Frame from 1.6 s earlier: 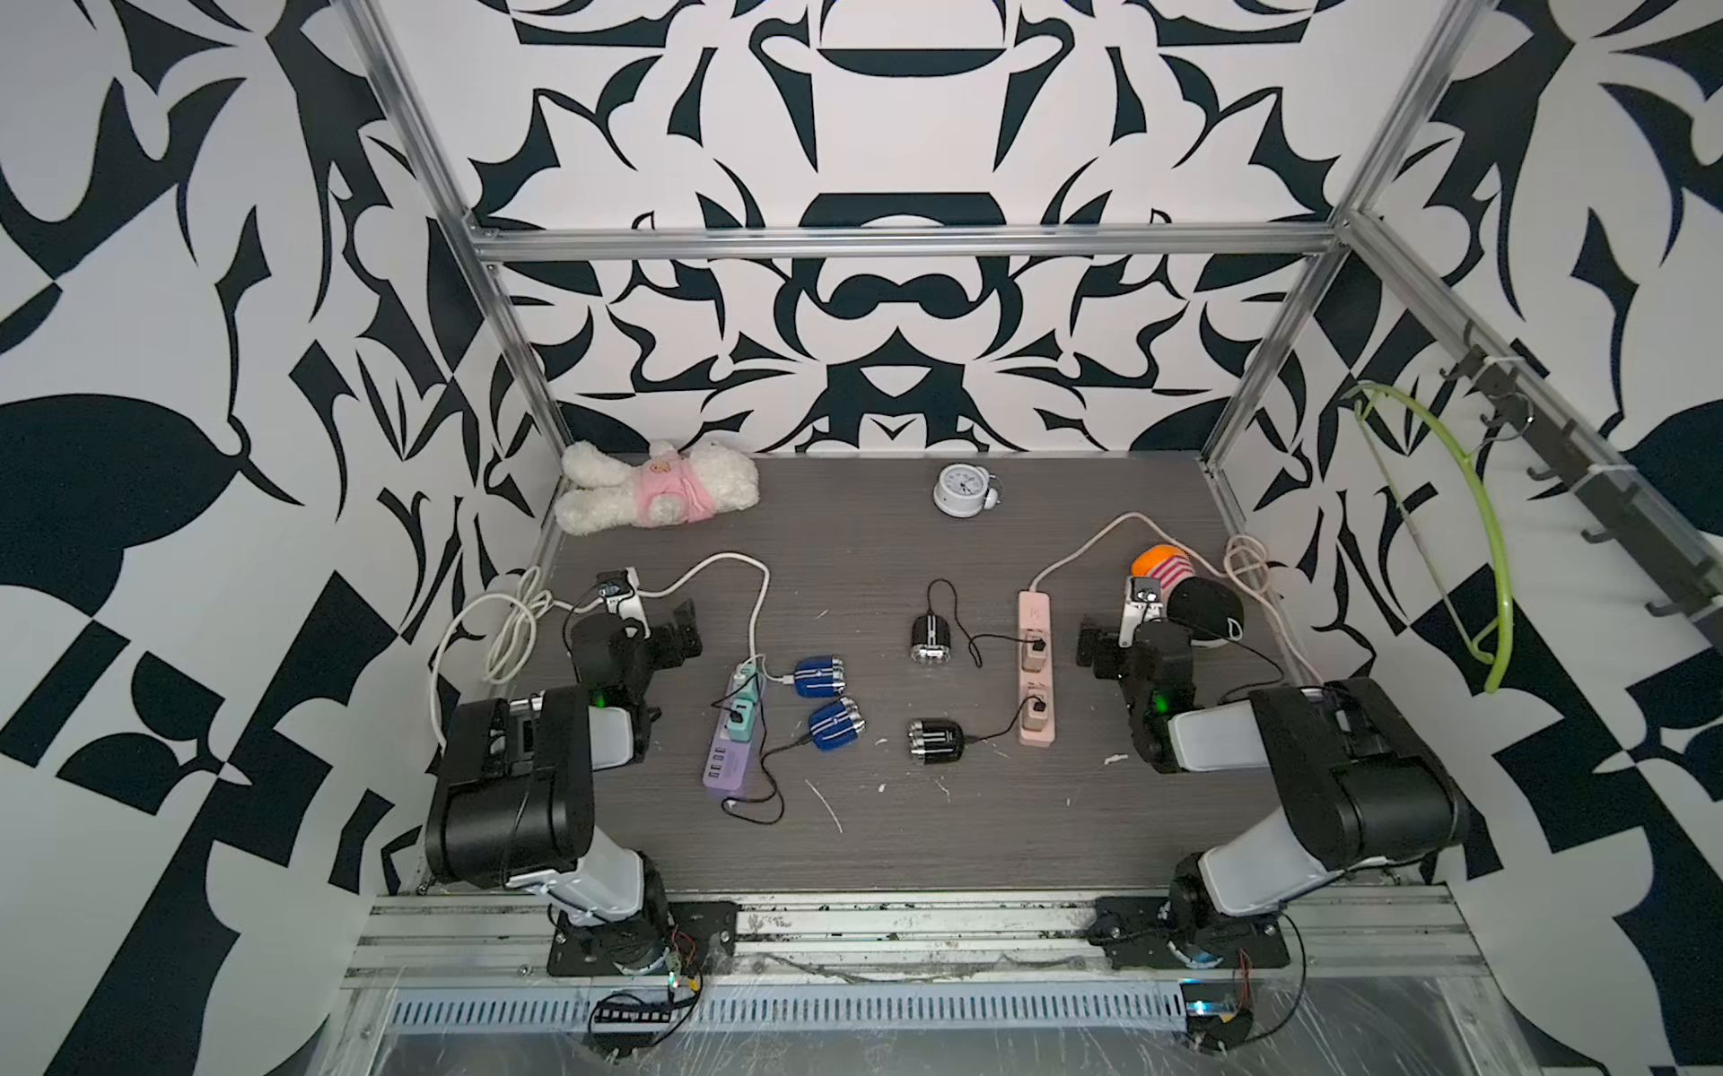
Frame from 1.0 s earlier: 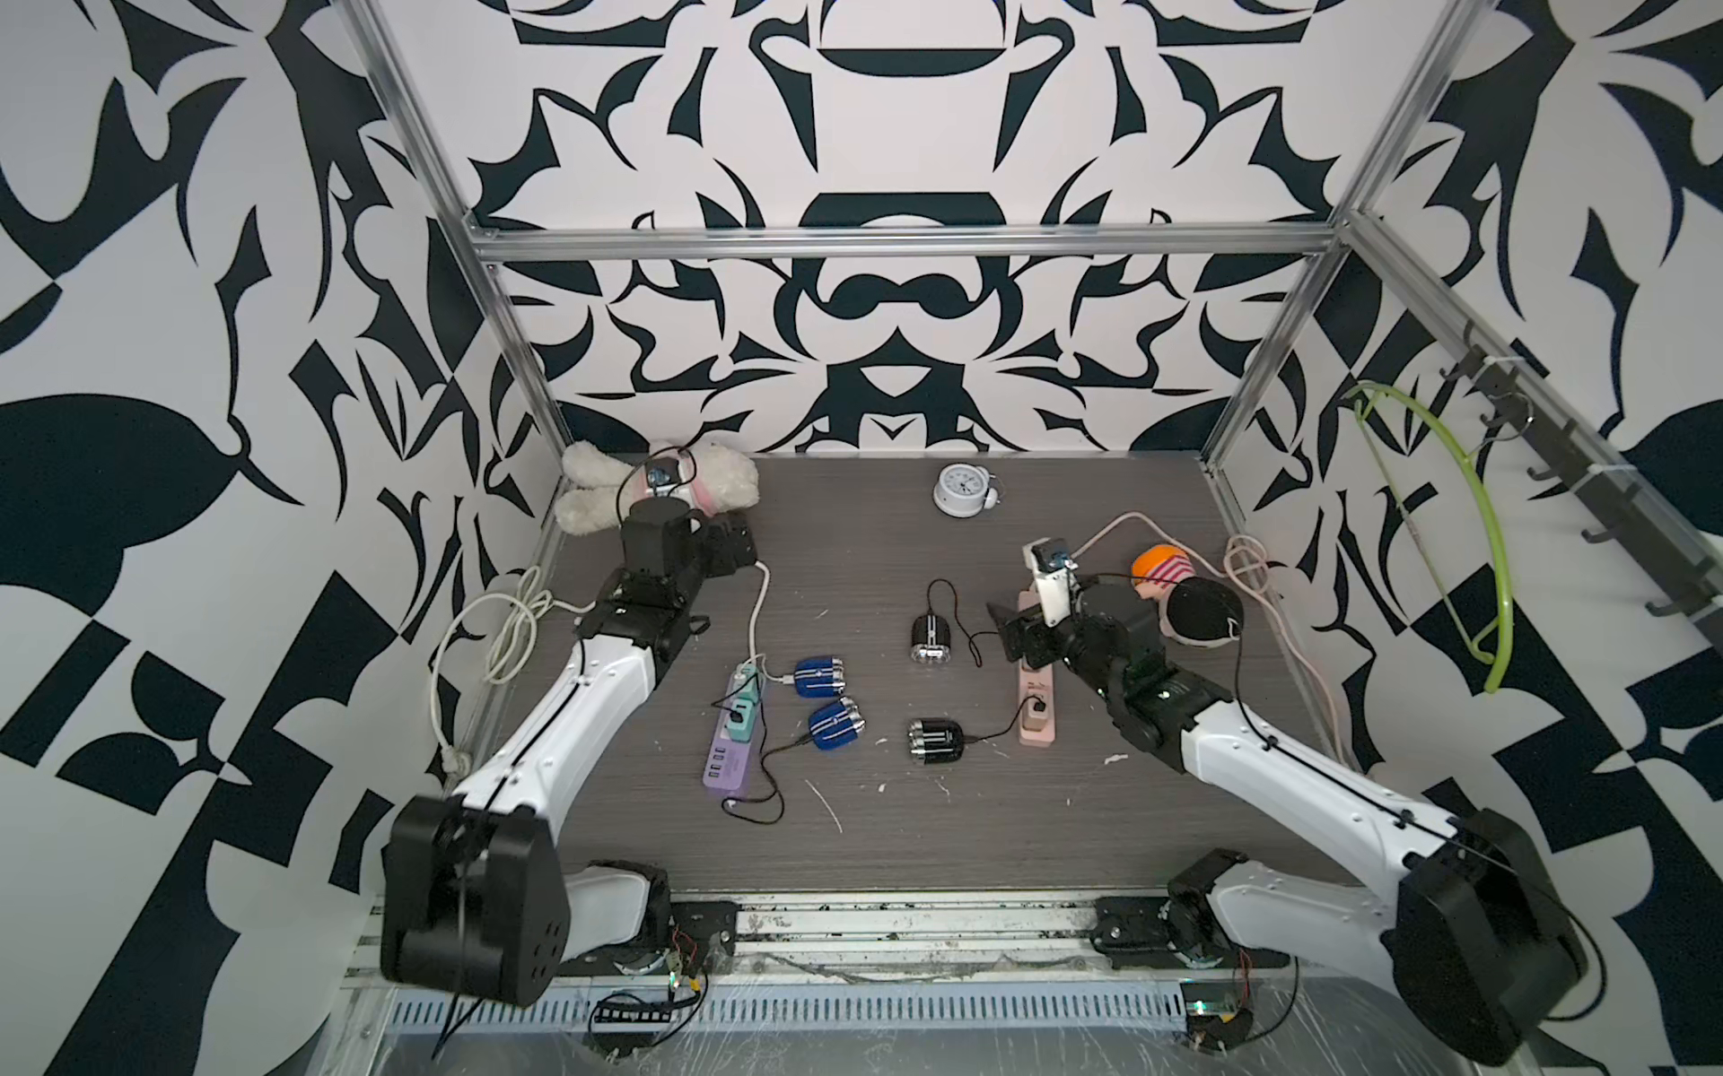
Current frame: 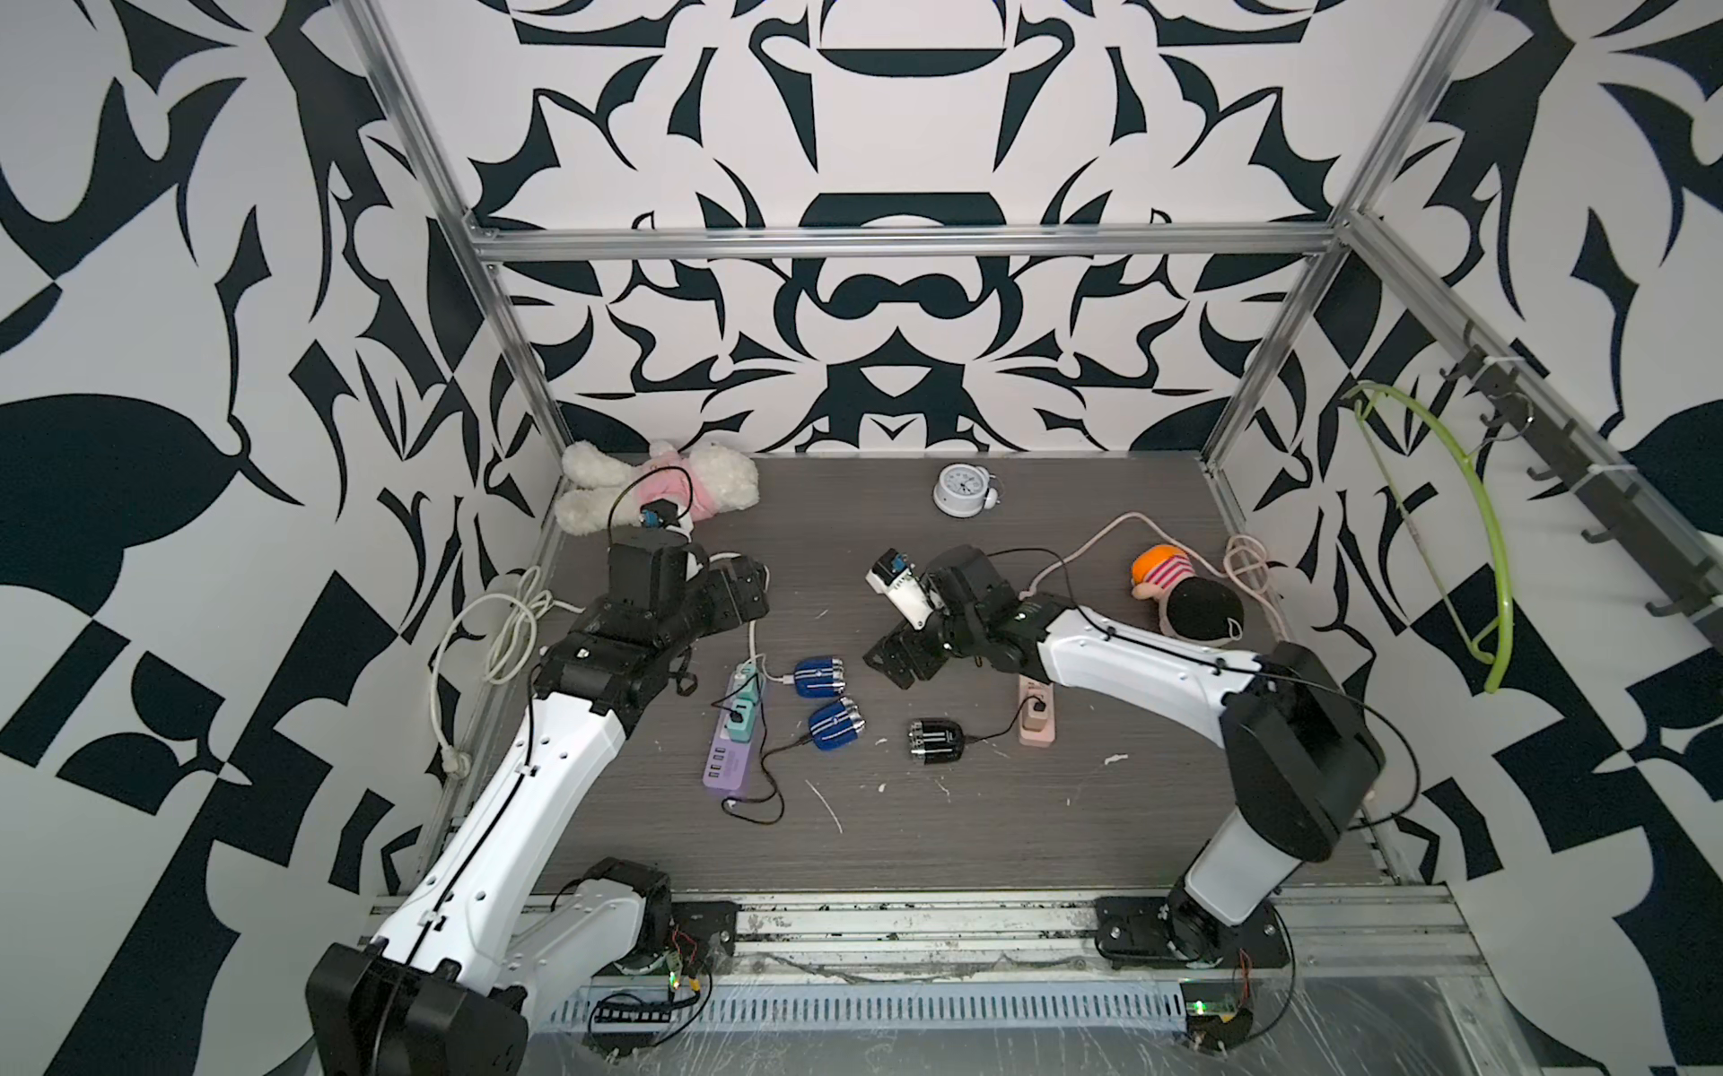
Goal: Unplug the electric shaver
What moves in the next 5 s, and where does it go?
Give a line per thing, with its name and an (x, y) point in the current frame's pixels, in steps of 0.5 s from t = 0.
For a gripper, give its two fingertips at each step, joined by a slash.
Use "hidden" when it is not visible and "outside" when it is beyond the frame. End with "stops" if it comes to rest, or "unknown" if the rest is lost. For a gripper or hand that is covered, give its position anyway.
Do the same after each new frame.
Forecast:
blue electric shaver: (835, 724) (835, 727) (835, 731) (835, 734) (840, 768) (840, 769) (845, 763) (863, 744) (877, 730) (886, 722) (896, 713)
robot's left gripper: (693, 589)/(761, 570) (713, 586)/(778, 568) (716, 589)/(780, 572) (713, 598)/(777, 579) (711, 597)/(775, 579) (711, 598)/(775, 579) (713, 600)/(777, 581) (735, 607)/(795, 586) (801, 623)/(847, 607) (820, 655)/(864, 631) (842, 655)/(877, 626)
robot's right gripper: (867, 659)/(906, 619) (823, 705)/(855, 665) (812, 737)/(836, 694) (817, 751)/(839, 709) (834, 794)/(855, 742) (833, 784)/(852, 732) (834, 787)/(846, 750) (856, 765)/(871, 725) (885, 731)/(907, 694) stops

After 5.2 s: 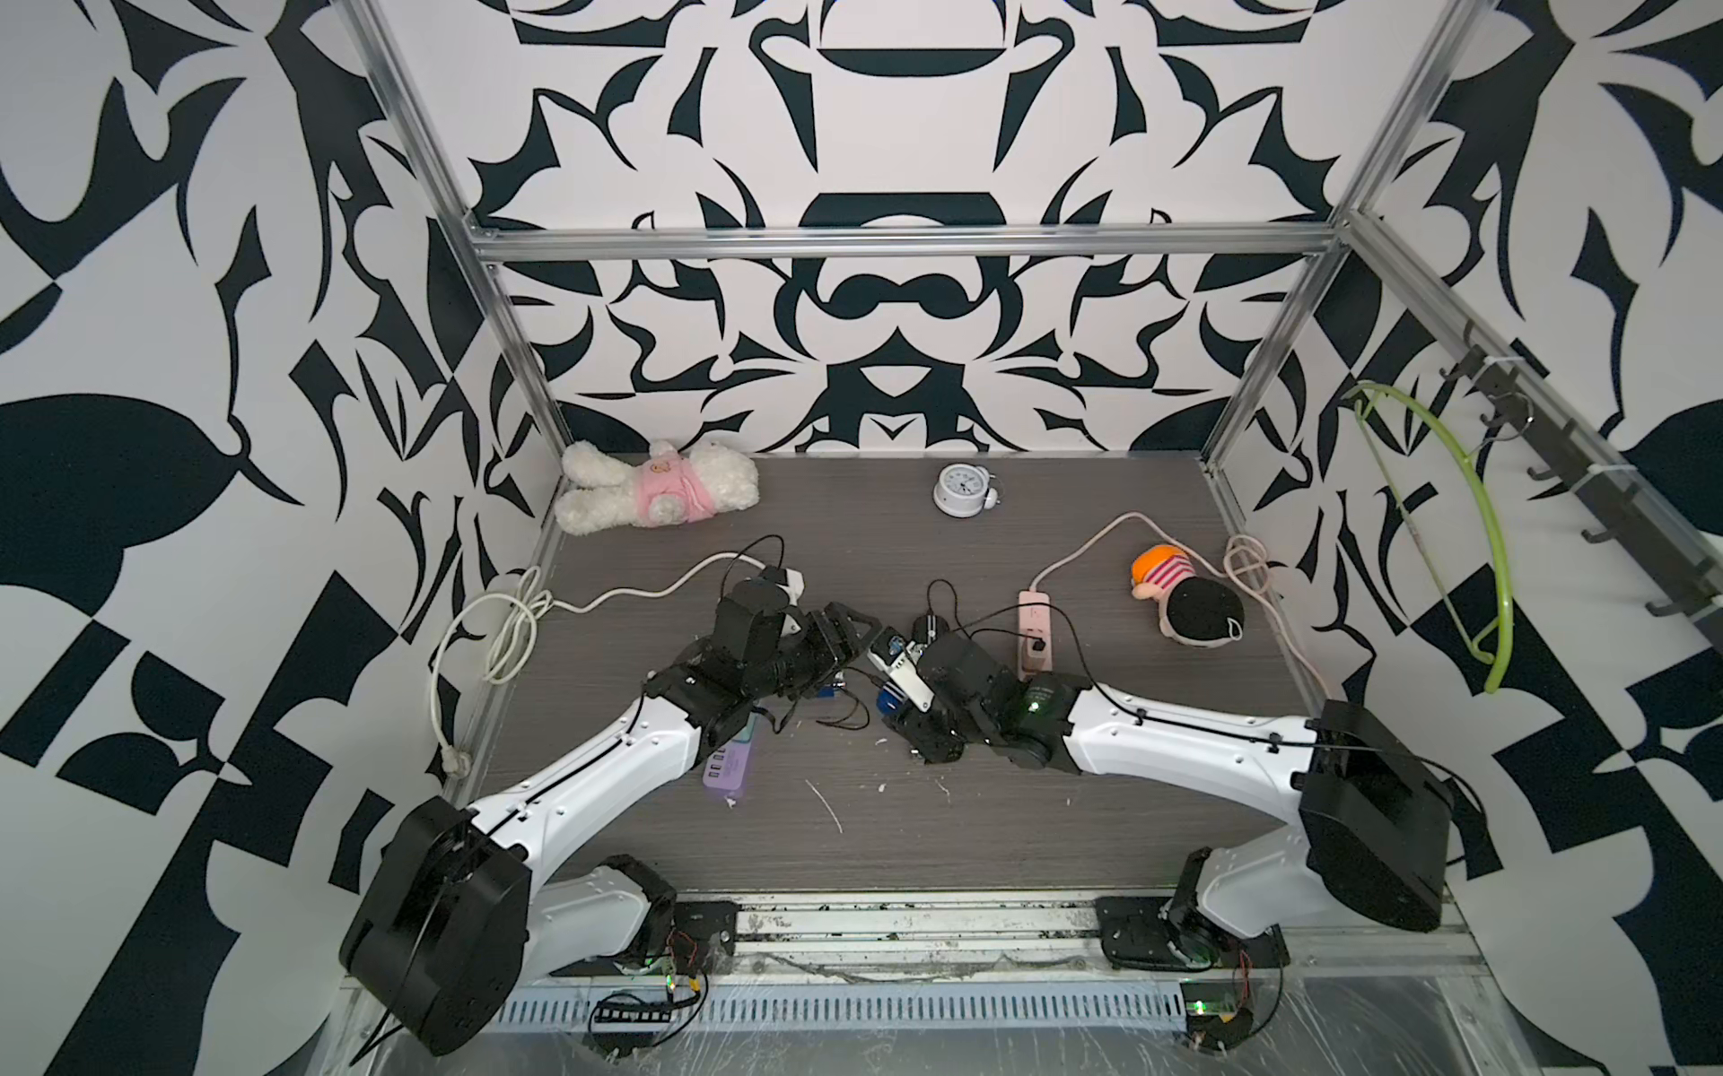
blue electric shaver: (899, 710) (899, 710) (897, 710) (894, 710) (891, 706) (888, 702) (890, 704) (902, 725) (914, 741) (908, 648) (891, 605)
robot's left gripper: (847, 653)/(879, 625) (832, 669)/(864, 640) (848, 687)/(872, 656) (857, 677)/(879, 646) (870, 660)/(881, 644) (872, 653)/(873, 651) (871, 649)/(872, 647) (866, 654)/(868, 652) (846, 636)/(848, 634) (841, 647)/(843, 646) (841, 657)/(843, 656)
robot's right gripper: (890, 718)/(917, 685) (891, 717)/(917, 685) (889, 720)/(916, 689) (884, 720)/(911, 689) (878, 718)/(905, 686) (877, 714)/(904, 682) (879, 711)/(906, 679) (878, 719)/(905, 687) (908, 755)/(935, 723) (893, 643)/(924, 622) (878, 607)/(908, 591)

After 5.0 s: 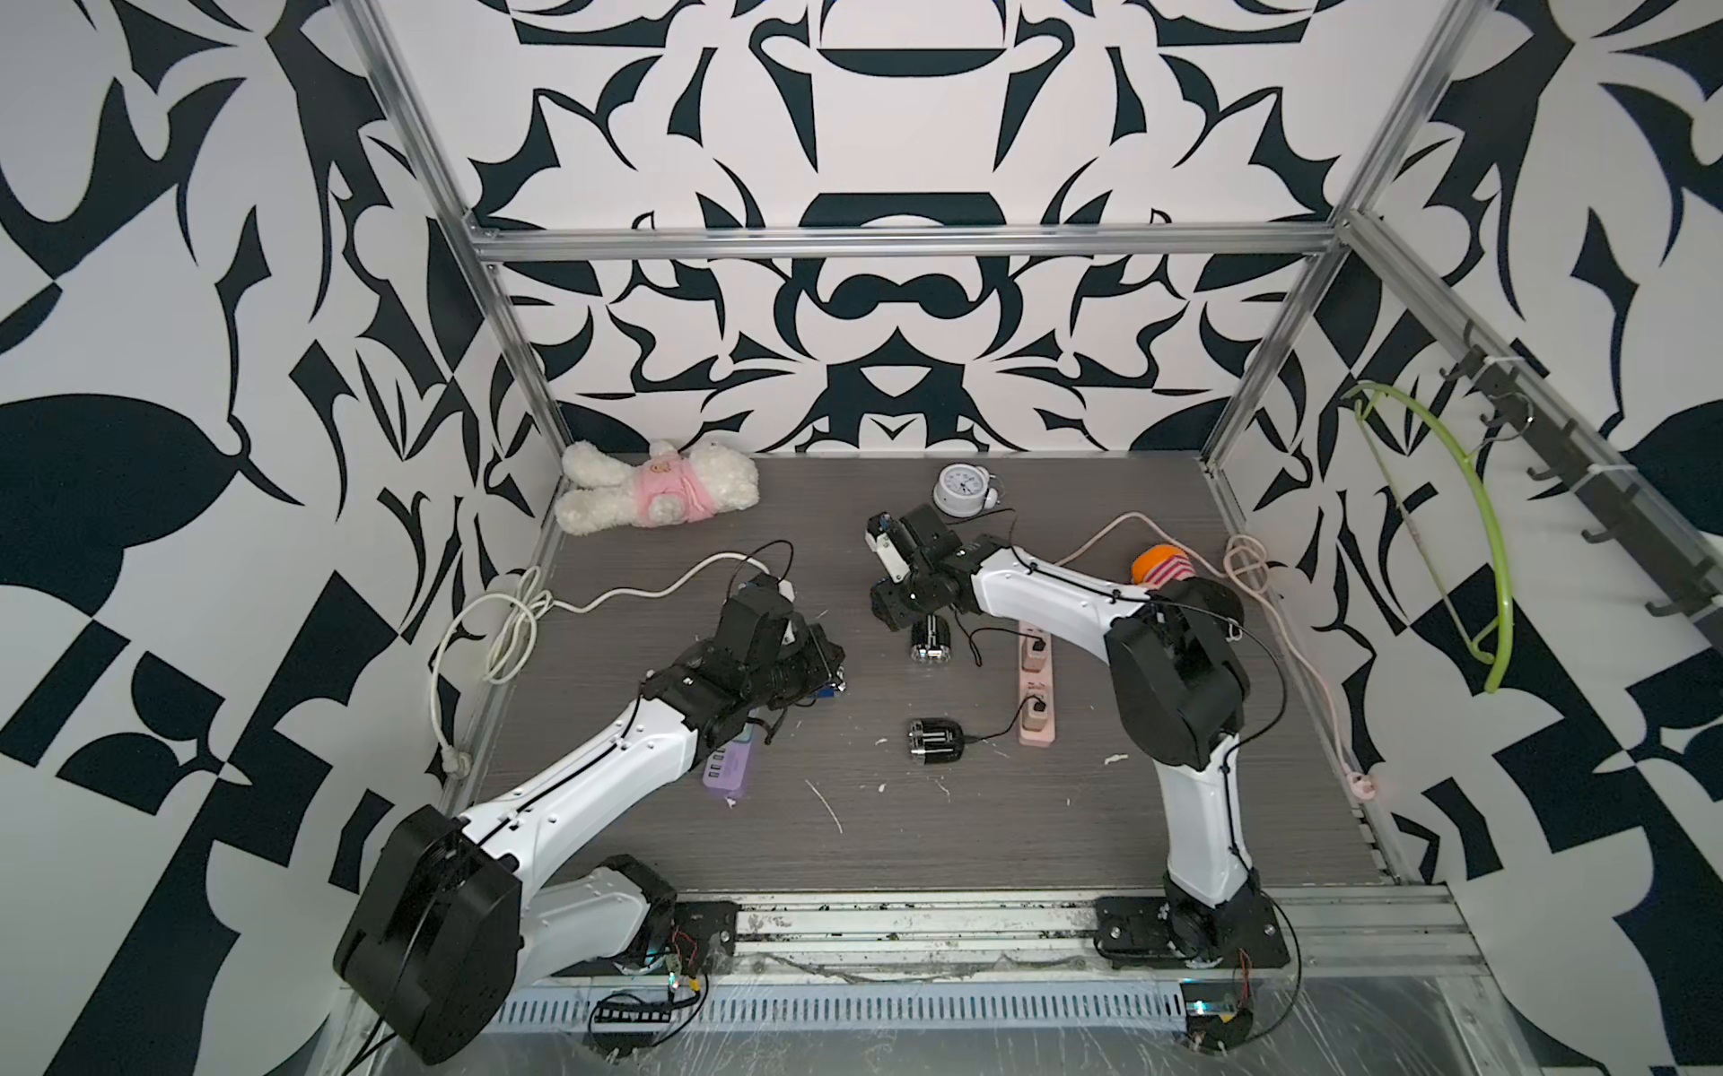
robot's left gripper: (841, 655)/(843, 654) (836, 662)/(839, 661) (834, 664)/(837, 663) (839, 669)/(845, 667) (837, 688)/(873, 677) (811, 675)/(858, 661) (697, 691)/(750, 652) (708, 728)/(763, 682) (709, 760)/(765, 716) (716, 751)/(778, 715) (685, 771)/(752, 734)
robot's right gripper: (879, 608)/(909, 591) (871, 598)/(901, 582) (874, 596)/(903, 582) (881, 602)/(910, 589) (886, 603)/(918, 588) (879, 592)/(912, 577) (845, 623)/(877, 599) (834, 661)/(866, 633) (846, 665)/(879, 637) (852, 674)/(886, 647) (857, 673)/(892, 645)

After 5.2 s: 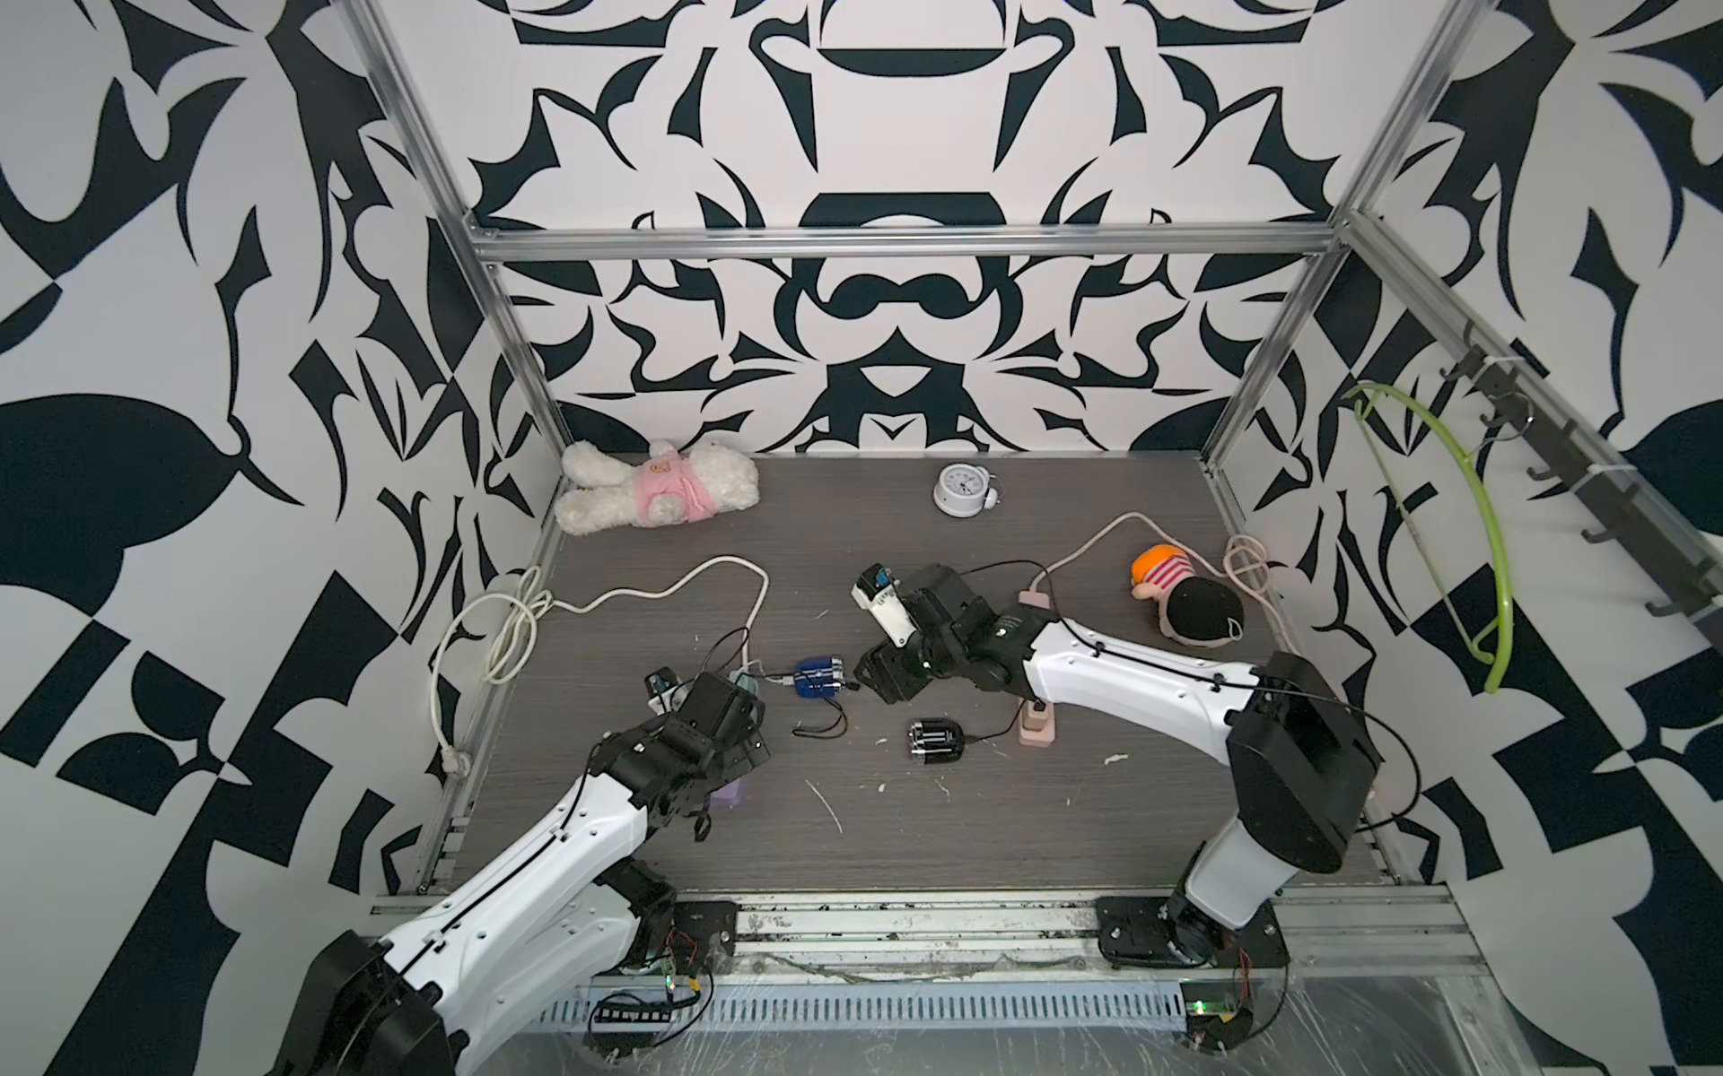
purple power strip: (730, 737) (732, 740) (750, 738) (770, 731) (775, 729) (775, 729) (775, 729) (776, 728) (778, 724) stops
robot's left gripper: (680, 775)/(747, 738) (708, 761)/(774, 729) (743, 757)/(807, 728) (755, 726)/(819, 701) (728, 685)/(743, 677) (725, 672)/(728, 670) (730, 671)/(731, 670) (742, 683)/(742, 682) (757, 706)/(757, 705) stops
robot's right gripper: (858, 673)/(893, 645) (858, 674)/(892, 646) (858, 675)/(893, 647) (852, 689)/(884, 660) (793, 719)/(824, 690) (768, 715)/(799, 688) (774, 712)/(795, 695) stops

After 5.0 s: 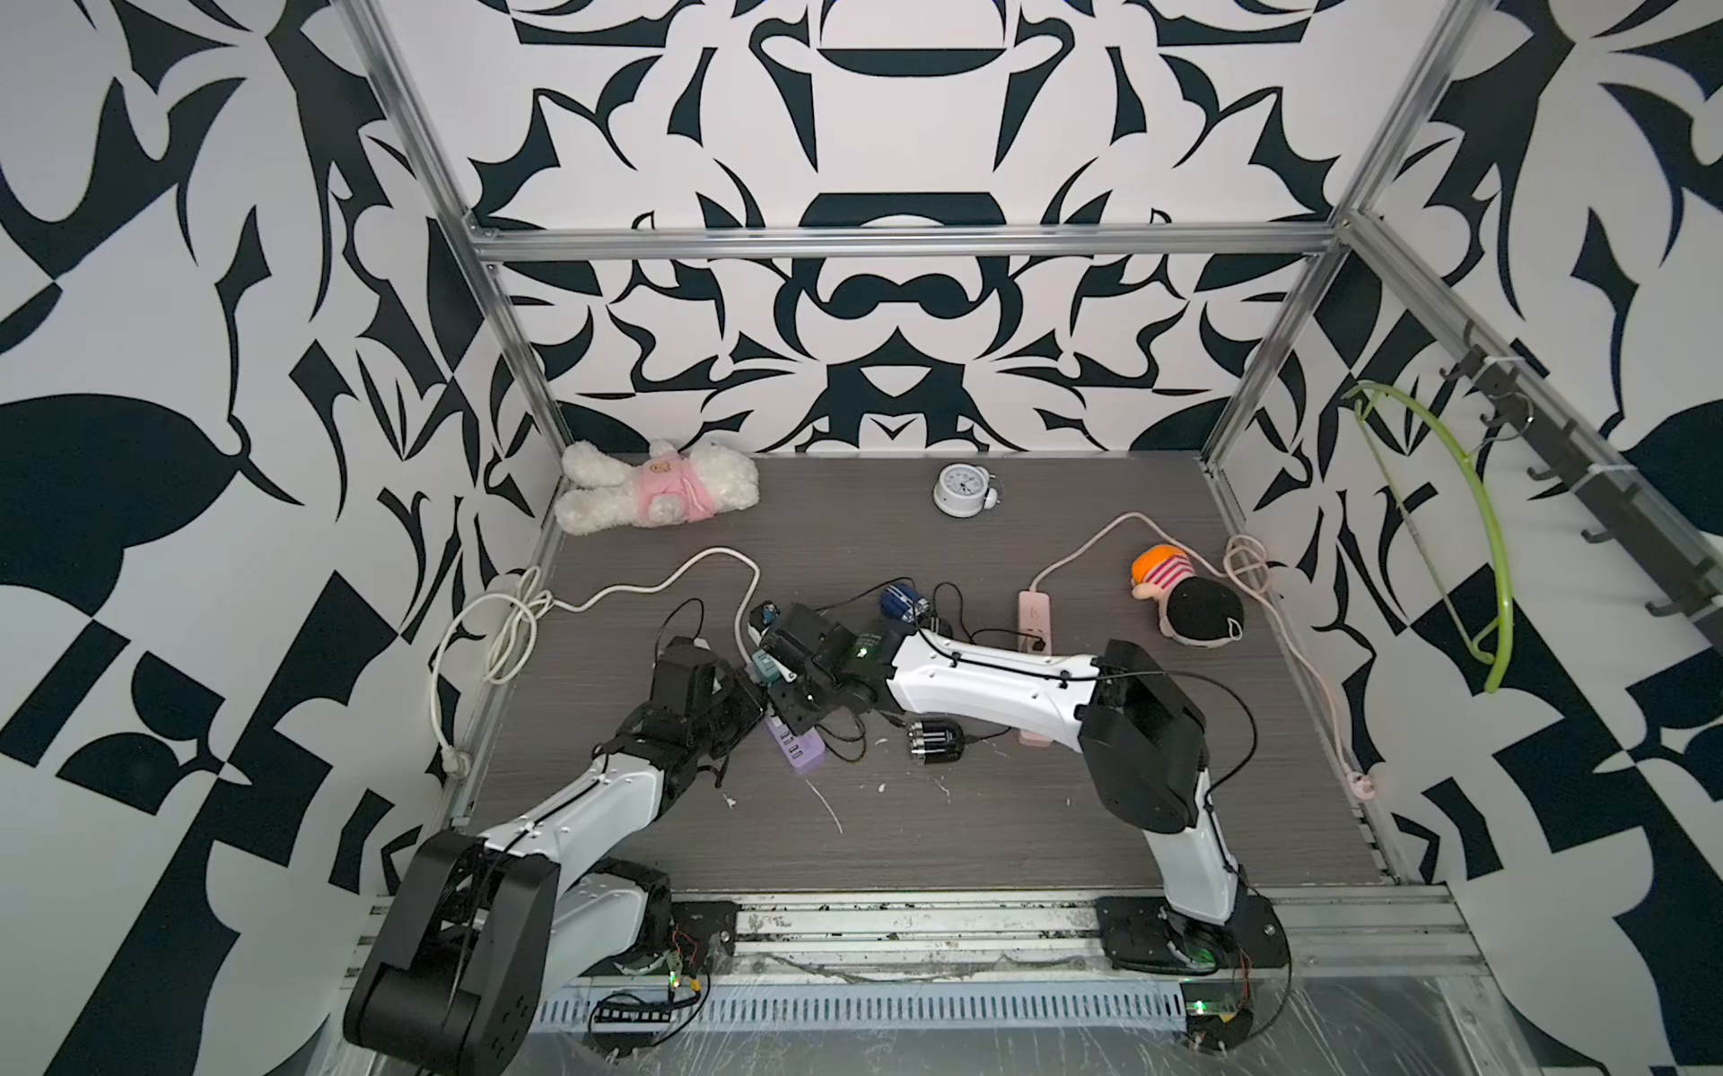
teal charger plug with black cable: hidden hidden (816, 638) (862, 538) (872, 549) (894, 543) (914, 556) (924, 558) (929, 559) stops
robot's left gripper: (766, 697)/(767, 697) (772, 691)/(772, 691) (773, 690)/(773, 690) (769, 693)/(769, 692) (750, 735)/(751, 734) (752, 731)/(752, 730) (750, 738)/(766, 725) (736, 746)/(778, 715) (742, 731)/(789, 697) (748, 721)/(803, 686) (761, 717)/(820, 685)
robot's right gripper: (781, 702)/(794, 692) (782, 690)/(795, 679) (815, 636)/(829, 626) (864, 534)/(879, 526) (868, 553)/(881, 548) (896, 541)/(909, 539) (917, 554)/(929, 554) (926, 554)/(937, 555) (932, 562)/(951, 565) (945, 574)/(974, 579) (958, 546)/(988, 551)

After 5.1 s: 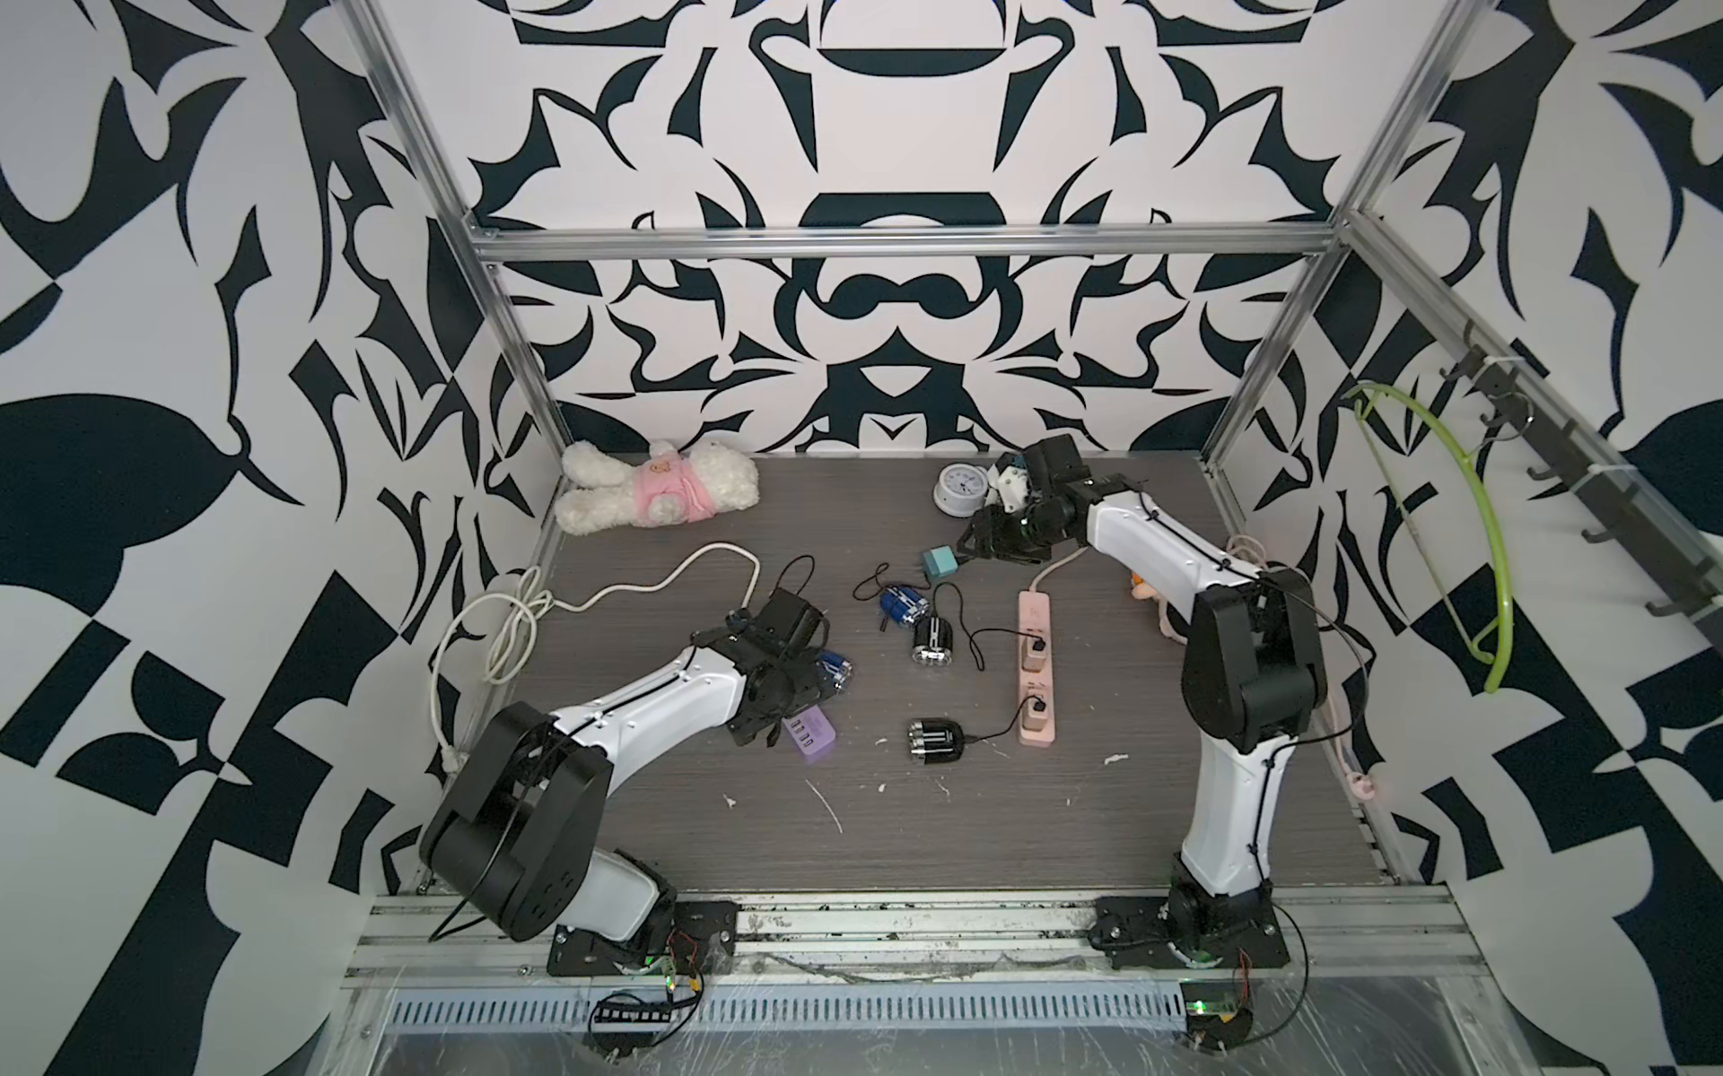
blue electric shaver: (824, 670) (824, 670) (826, 672) (827, 678) (827, 679) (827, 682) (825, 689) (821, 700) stops
purple power strip: (797, 705) (797, 705) (784, 715) (747, 735) (737, 742) stops
robot's left gripper: (758, 719)/(818, 687) (775, 727)/(828, 700) (765, 738)/(804, 722) (703, 788)/(757, 769) (702, 761)/(767, 727) (713, 743)/(776, 708) (715, 741)/(780, 704) stops
robot's right gripper: (958, 548)/(988, 553) (960, 573)/(989, 578) (942, 589)/(968, 590) (876, 634)/(899, 617) (839, 693)/(853, 666) (826, 690)/(840, 660) (818, 689)/(832, 659) (808, 717)/(822, 685) stops

